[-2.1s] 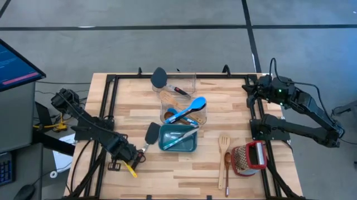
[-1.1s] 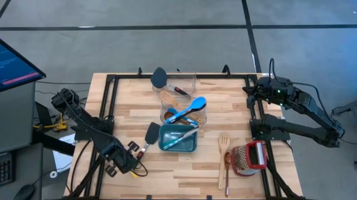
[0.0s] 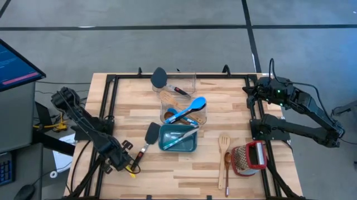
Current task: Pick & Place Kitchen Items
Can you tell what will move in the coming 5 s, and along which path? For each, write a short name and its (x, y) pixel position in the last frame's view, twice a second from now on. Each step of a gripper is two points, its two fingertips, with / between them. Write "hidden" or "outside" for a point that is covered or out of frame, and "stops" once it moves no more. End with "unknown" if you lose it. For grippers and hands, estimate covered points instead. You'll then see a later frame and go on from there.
yellow plastic spoon: (126, 166) (126, 164) (124, 165) (139, 143) (159, 109) (181, 112) (186, 110) (185, 112) (185, 113) (184, 117) (184, 117)
robot's left gripper: (122, 160)/(119, 164) (121, 161)/(121, 162) (118, 163)/(118, 163) (131, 143)/(131, 143) (155, 102)/(155, 102) (177, 107)/(177, 107) (181, 107)/(181, 107) (179, 111)/(179, 111) (178, 113)/(178, 114) (182, 109)/(182, 113) (179, 91)/(180, 95)

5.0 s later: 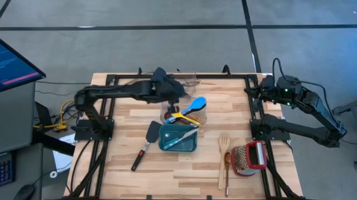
robot's left gripper: (179, 91)/(180, 95) (171, 84)/(173, 87) (172, 89)/(172, 89) (169, 91)/(169, 91) (164, 95)/(164, 95) (153, 107)/(153, 107) (147, 127)/(147, 128) (160, 126)/(160, 126) (166, 136)/(166, 136) (160, 155)/(160, 155) (145, 151)/(145, 151)
robot's right gripper: (244, 90)/(244, 90) (241, 88)/(241, 88) (230, 95)/(230, 95) (229, 97)/(229, 97) (221, 106)/(221, 106) (215, 104)/(215, 104) (216, 94)/(216, 94) (218, 88)/(218, 88) (218, 85)/(218, 85) stops

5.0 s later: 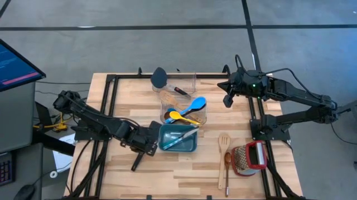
robot's left gripper: (145, 151)/(145, 151) (145, 145)/(145, 145) (139, 149)/(140, 149) (141, 145)/(145, 147) (143, 145)/(148, 147) (142, 146)/(147, 148) (144, 148)/(148, 150) (145, 147)/(150, 149) stops

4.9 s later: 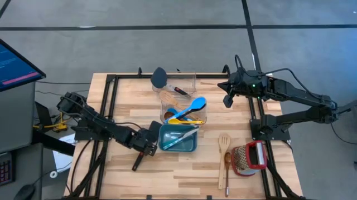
black spatula with red-accented handle: (148, 144) (148, 144) (139, 143) (132, 139) (131, 137) (138, 129) (148, 107) (157, 79) (164, 60) (172, 64) (176, 70)
robot's left gripper: (147, 146)/(151, 148) (147, 149)/(148, 149) (139, 149)/(140, 149) (130, 142)/(131, 143) (130, 140)/(132, 140) (135, 139)/(136, 139) (152, 104)/(152, 105) (154, 73)/(155, 74) (167, 59)/(168, 60) (175, 66)/(175, 67) (176, 74)/(177, 75)
robot's right gripper: (218, 85)/(218, 85) (218, 85)/(218, 85) (218, 85)/(218, 85) (218, 85)/(218, 85) (218, 85)/(218, 85) (217, 83)/(217, 83) (214, 82)/(214, 82) (214, 82)/(214, 82) (213, 78)/(213, 78) stops

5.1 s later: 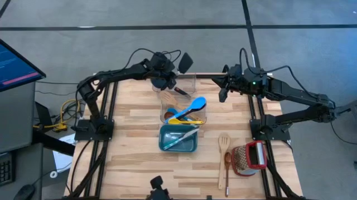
black spatula with red-accented handle: (177, 71) (177, 74) (177, 78) stops
robot's left gripper: (176, 76)/(177, 77) (177, 83)/(178, 84) (177, 81)/(178, 83) (178, 69)/(180, 72) (175, 62)/(176, 64) (172, 76)/(172, 76) (168, 83)/(168, 83) stops
robot's right gripper: (212, 78)/(212, 78) (210, 81)/(210, 81) (210, 82)/(210, 82) (210, 82)/(210, 82) (210, 82)/(210, 82) (210, 82)/(210, 82) (210, 82)/(210, 82) (209, 87)/(209, 87) (218, 111)/(218, 111) (222, 131)/(222, 131) (228, 137)/(228, 137)

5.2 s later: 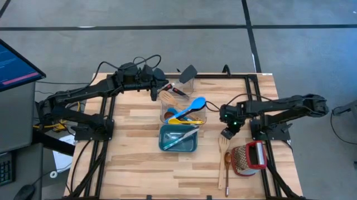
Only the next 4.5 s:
light wooden fork: (223, 159) (223, 159) (216, 152) (213, 142) (216, 132) stops
teal container: (178, 138) (178, 138) (178, 138) (178, 138) (178, 138) (178, 138) (178, 138) (178, 138) (178, 138) (180, 145)
robot's left gripper: (169, 82)/(169, 82) (169, 82)/(169, 82) (169, 82)/(169, 82) (169, 82)/(169, 82) (170, 88)/(170, 88) (171, 91)/(171, 91) stops
robot's right gripper: (226, 138)/(226, 138) (224, 139)/(224, 139) (218, 137)/(218, 137) (219, 122)/(219, 122) (223, 117)/(223, 117) (222, 114)/(222, 114) (215, 110)/(215, 110) (211, 107)/(212, 107) (206, 109)/(210, 108) (202, 115)/(205, 114)

